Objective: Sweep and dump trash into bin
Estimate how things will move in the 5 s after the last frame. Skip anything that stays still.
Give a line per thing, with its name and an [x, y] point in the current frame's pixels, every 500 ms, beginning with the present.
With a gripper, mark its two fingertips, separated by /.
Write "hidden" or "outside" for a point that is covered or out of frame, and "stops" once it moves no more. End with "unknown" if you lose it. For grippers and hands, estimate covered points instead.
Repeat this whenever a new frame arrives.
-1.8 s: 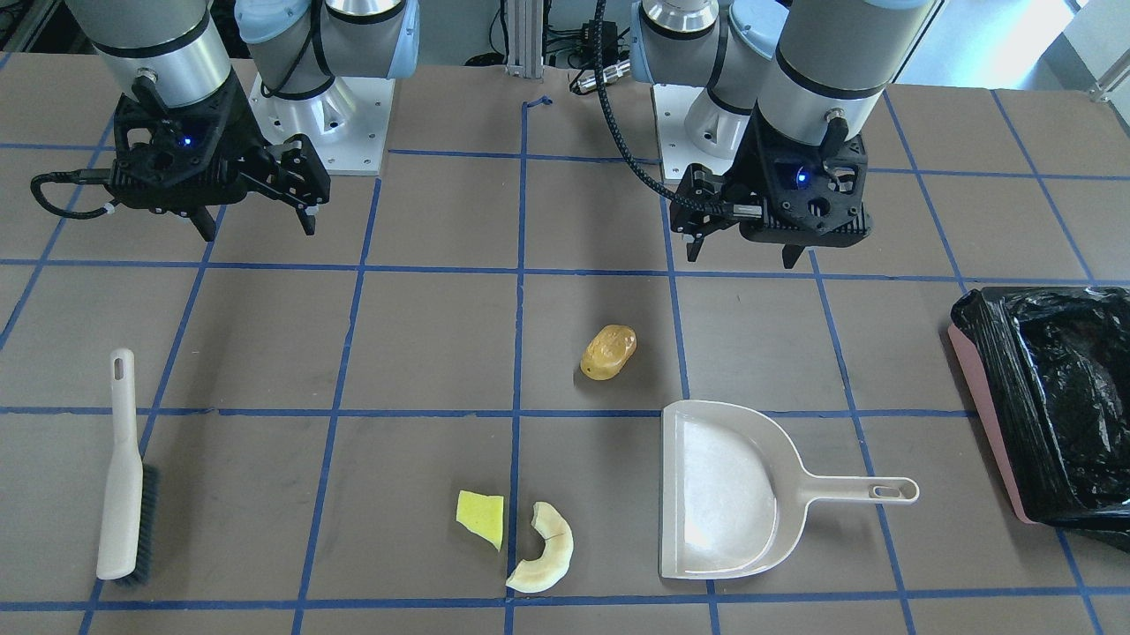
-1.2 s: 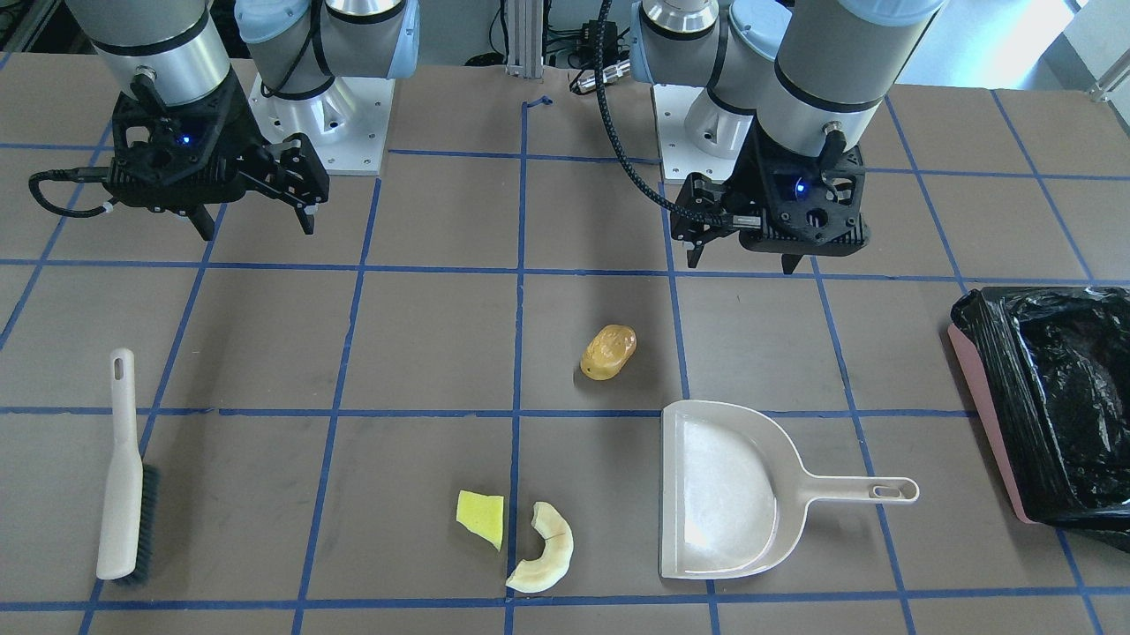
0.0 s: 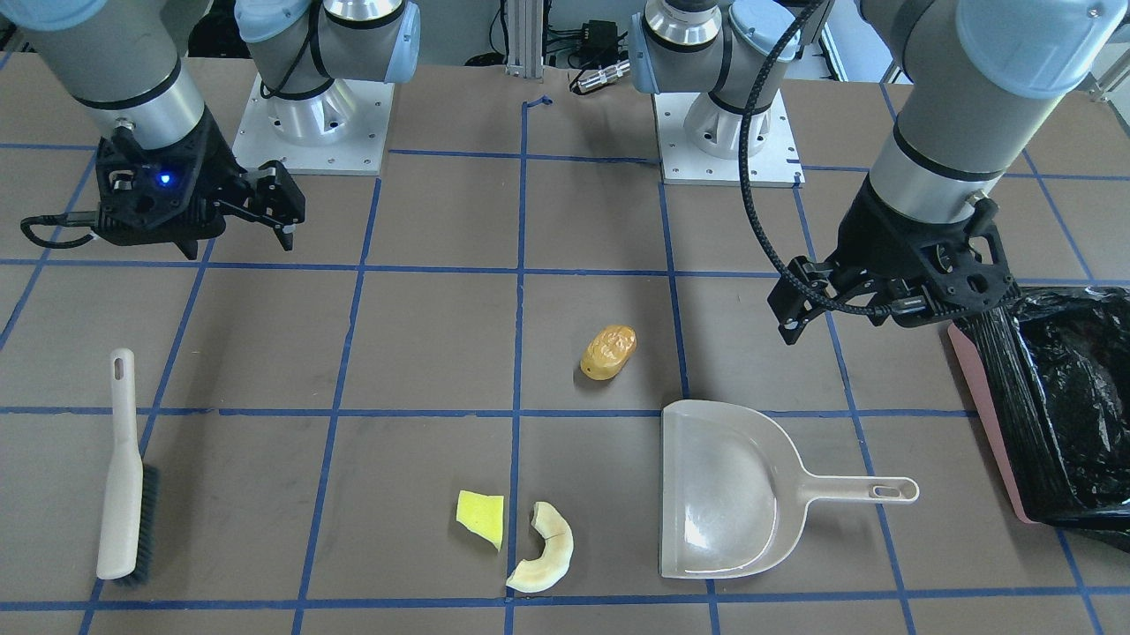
white hand brush: [125, 471] [125, 471] [125, 471] [125, 471] [125, 471] [125, 471] [125, 471] [125, 471] [135, 471] [148, 470] [161, 469]
robot's left gripper: [866, 322]/[788, 340] [888, 316]/[839, 365] [887, 324]/[870, 390] [893, 358]/[899, 430] [900, 416]/[916, 488] [889, 474]/[915, 549] [835, 473]/[850, 537] [823, 472]/[829, 526] [845, 473]/[851, 516] [850, 481]/[853, 505] [854, 488]/[858, 513]
robot's right gripper: [285, 245]/[197, 253] [231, 277]/[145, 287] [176, 330]/[94, 346] [138, 386]/[56, 406] [151, 400]/[73, 414] [158, 375]/[83, 388] [159, 374]/[99, 385] [161, 374]/[114, 382] [147, 377]/[125, 381] [146, 376]/[124, 379] [163, 367]/[141, 370]

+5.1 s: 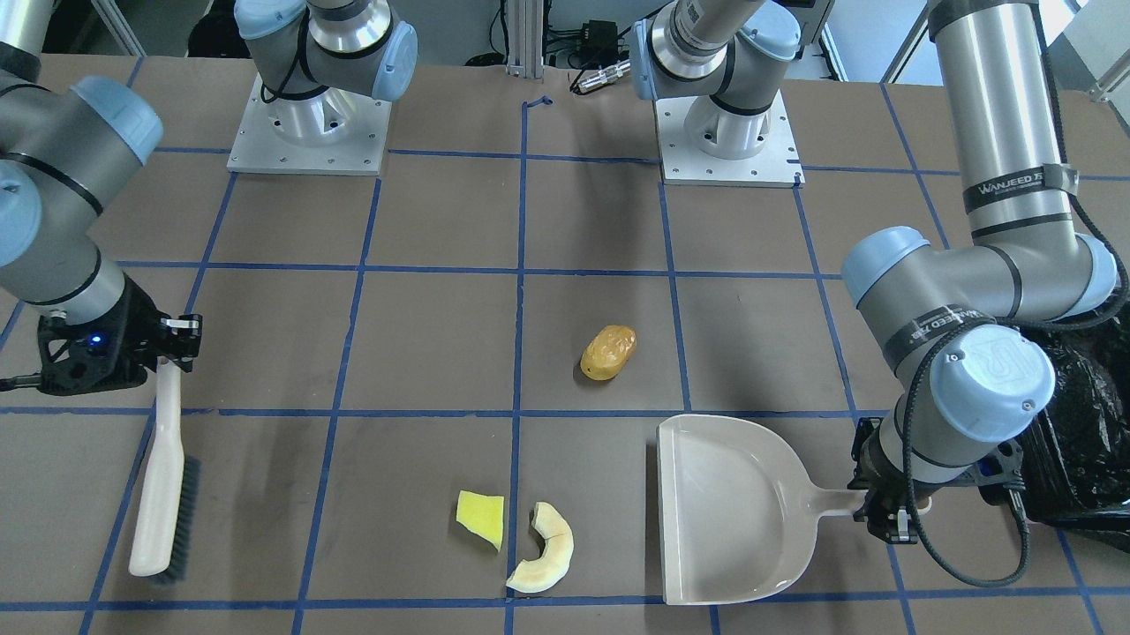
white hand brush: [164, 469] [263, 459] [348, 453] [401, 457] [430, 458] [453, 466] [475, 473] [501, 473] [529, 467] [547, 461] [506, 452]
white dustpan: [757, 506] [735, 520] [708, 531] [674, 533] [652, 530] [658, 541] [664, 552] [647, 549] [617, 537] [598, 526] [648, 512]
yellow sponge piece: [480, 517] [480, 517] [480, 517] [480, 517] [482, 517] [498, 518] [515, 520] [538, 521] [566, 521] [596, 520] [640, 508]
pale curved melon slice: [544, 549] [544, 549] [544, 549] [542, 549] [537, 549] [540, 549] [543, 549] [557, 551] [578, 555] [603, 558] [648, 546]
robot's left gripper: [855, 490]/[860, 515] [843, 494]/[850, 519] [808, 504]/[815, 529] [766, 511]/[770, 536] [752, 510]/[755, 536] [767, 526]/[771, 553] [769, 541]/[773, 568] [750, 538]/[754, 565] [724, 528]/[726, 555] [694, 521]/[694, 548] [689, 523]/[685, 549]
robot's right gripper: [184, 366]/[162, 368] [302, 356]/[281, 355] [377, 351]/[357, 350] [428, 346]/[408, 346] [450, 354]/[430, 353] [466, 370]/[447, 368] [503, 376]/[484, 374] [533, 372]/[515, 371] [589, 374]/[571, 372] [577, 356]/[558, 354] [527, 336]/[508, 334]

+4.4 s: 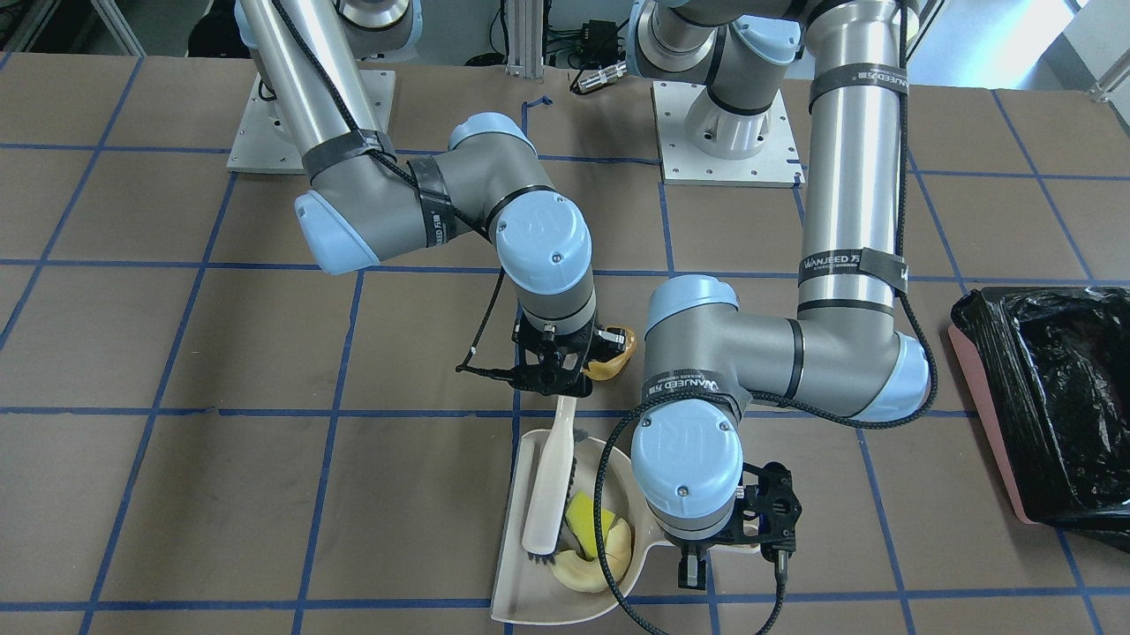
white hand brush: [553, 462] [512, 453] [471, 444] [445, 425] [466, 368] [487, 311] [514, 291] [542, 285] [568, 302] [600, 308] [614, 305]
white dustpan: [591, 527] [641, 513] [691, 499] [733, 480] [752, 443] [770, 405] [745, 366] [706, 331] [705, 353] [681, 365] [652, 368]
brown potato: [607, 351] [607, 351] [607, 351] [607, 351] [607, 351] [607, 351] [607, 351] [608, 352] [613, 361] [631, 360] [643, 354]
yellow sponge piece: [590, 522] [634, 509] [679, 497] [718, 478] [738, 441] [758, 403] [731, 367] [690, 335] [688, 357] [679, 355] [667, 346]
pale curved melon slice: [597, 559] [642, 548] [687, 536] [728, 518] [753, 474] [777, 431] [750, 392] [708, 360] [707, 381] [680, 390] [649, 390]
robot's left gripper: [697, 522]/[698, 548] [685, 522]/[682, 548] [742, 527]/[741, 554] [844, 479]/[844, 505] [877, 404]/[877, 427] [869, 370]/[875, 392] [832, 328]/[840, 348] [786, 306]/[791, 325] [786, 324]/[791, 343] [771, 346]/[775, 365] [727, 351]/[729, 371]
robot's right gripper: [585, 362]/[566, 360] [533, 336]/[513, 334] [486, 337]/[466, 336] [453, 311]/[433, 311] [455, 233]/[436, 233] [503, 214]/[485, 212] [544, 209]/[527, 206] [564, 209]/[548, 206] [589, 229]/[573, 226] [631, 233]/[615, 231] [628, 230]/[611, 228]

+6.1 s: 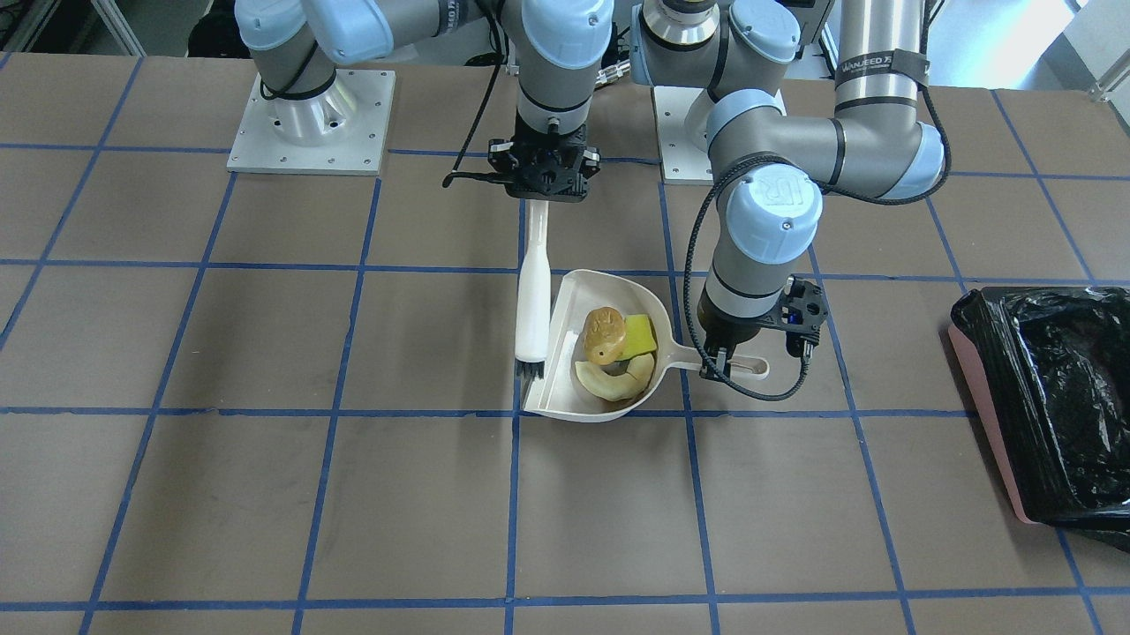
white hand brush: [533, 279] [411, 328] [288, 376] [211, 412] [178, 433] [145, 455] [142, 457] [139, 458] [134, 464] stops
white dustpan: [620, 349] [710, 356] [801, 363] [888, 360] [972, 348] [1054, 335] [1082, 335] [1110, 335] [1123, 335] [1123, 340] [1122, 352]
brown potato: [604, 333] [688, 338] [772, 342] [856, 336] [940, 322] [1022, 307] hidden hidden hidden hidden hidden
yellow sponge piece: [636, 335] [722, 342] [808, 349] [893, 347] [976, 335] [1058, 323] hidden hidden hidden hidden hidden
pale curved melon slice: [614, 377] [705, 387] [796, 396] [885, 393] [972, 379] [1058, 365] hidden hidden hidden hidden hidden
robot's left gripper: [711, 354]/[708, 373] [791, 371]/[792, 392] [903, 372]/[908, 395] [988, 347]/[995, 370] [1085, 320]/[1095, 342] outside outside outside outside outside outside
robot's right gripper: [548, 195]/[529, 193] [476, 207]/[455, 206] [350, 259]/[329, 258] [237, 315]/[215, 314] [178, 334]/[156, 333] [181, 359]/[160, 359] [166, 362]/[145, 362] [177, 363]/[157, 362] [169, 371]/[147, 371] [174, 377]/[132, 375] [170, 377]/[114, 374]

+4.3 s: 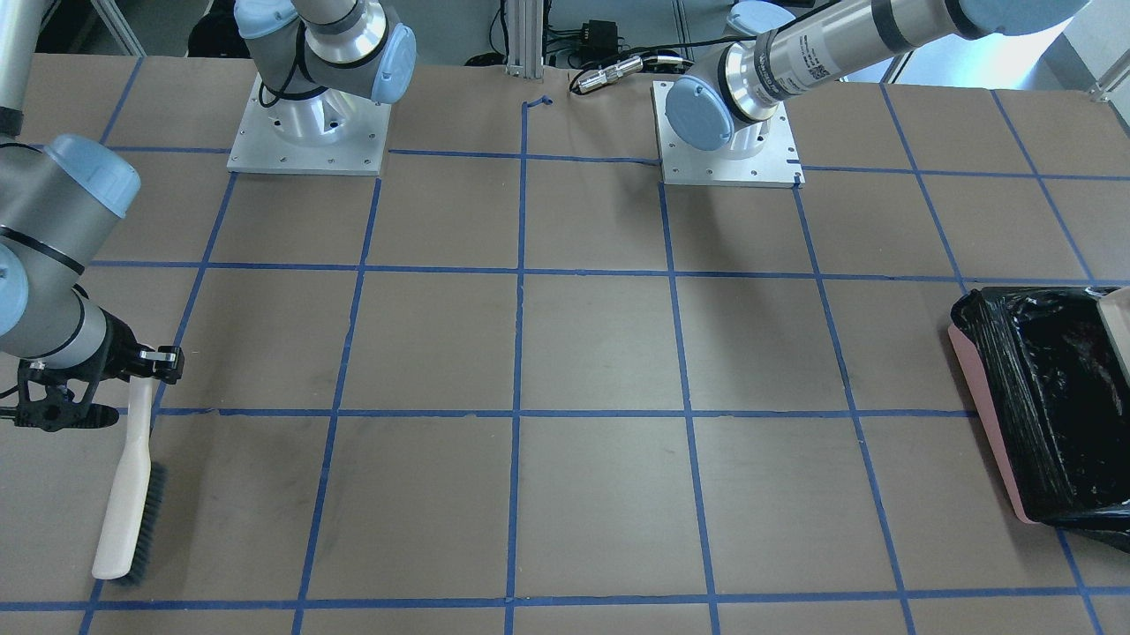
white dustpan: [1123, 335] [1122, 347] [1121, 358] [1119, 358] [1115, 359] [1090, 367] [1018, 408] [950, 454] [886, 504] [825, 546] [789, 543]
yellow sponge piece: hidden hidden [1063, 405] [1060, 389] [1058, 376] hidden [1058, 376] hidden hidden hidden hidden
pale curved melon slice: hidden hidden [1099, 466] [1083, 467] [1068, 467] [1068, 467] [1068, 467] hidden hidden hidden hidden
robot's left gripper: outside outside outside outside outside outside outside [1060, 468]/[1063, 494] [986, 512]/[989, 540] [937, 535]/[943, 563] [897, 524]/[904, 552]
robot's right gripper: [169, 376]/[138, 375] [173, 378]/[124, 376] [163, 370]/[85, 365] [150, 338]/[67, 333] [150, 288]/[61, 283] [244, 264]/[151, 266] [311, 249]/[222, 256] [314, 245]/[227, 249] [299, 239]/[210, 240] [311, 240]/[221, 243] [315, 245]/[224, 248]

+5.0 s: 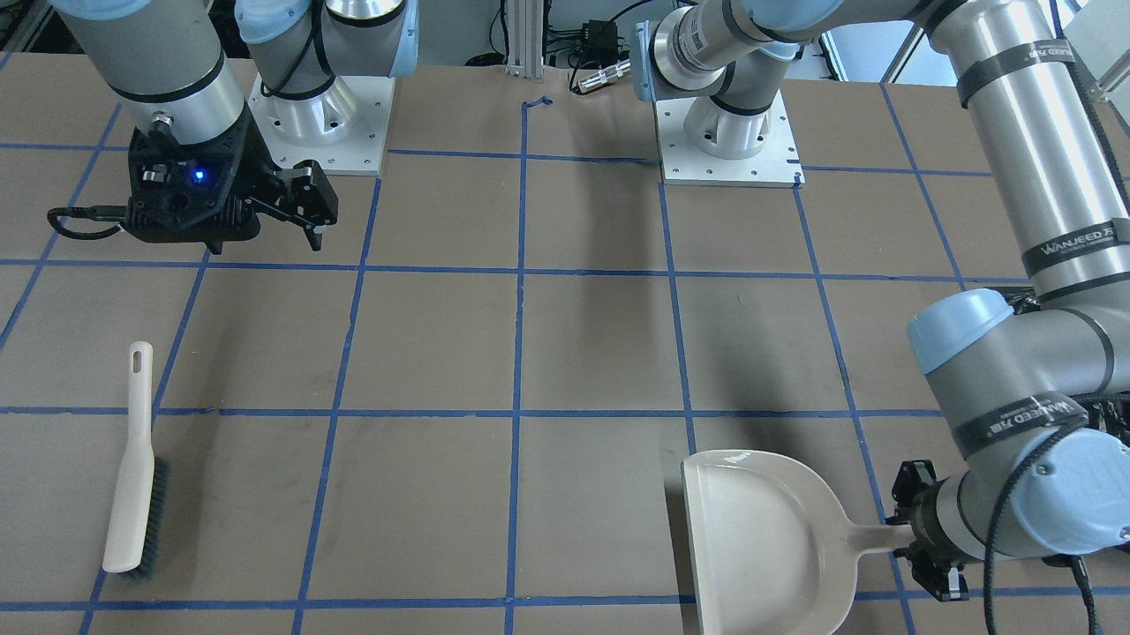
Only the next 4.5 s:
white dustpan: [789, 543] [771, 520] [753, 497] stops
robot's left gripper: [898, 525]/[905, 552] [861, 501]/[867, 527] [844, 477]/[849, 502] [849, 477]/[853, 503] [851, 461]/[861, 522] [895, 469]/[915, 540] [953, 479]/[983, 561] [1007, 470]/[994, 545] [1021, 457]/[961, 505] [922, 428]/[833, 445]

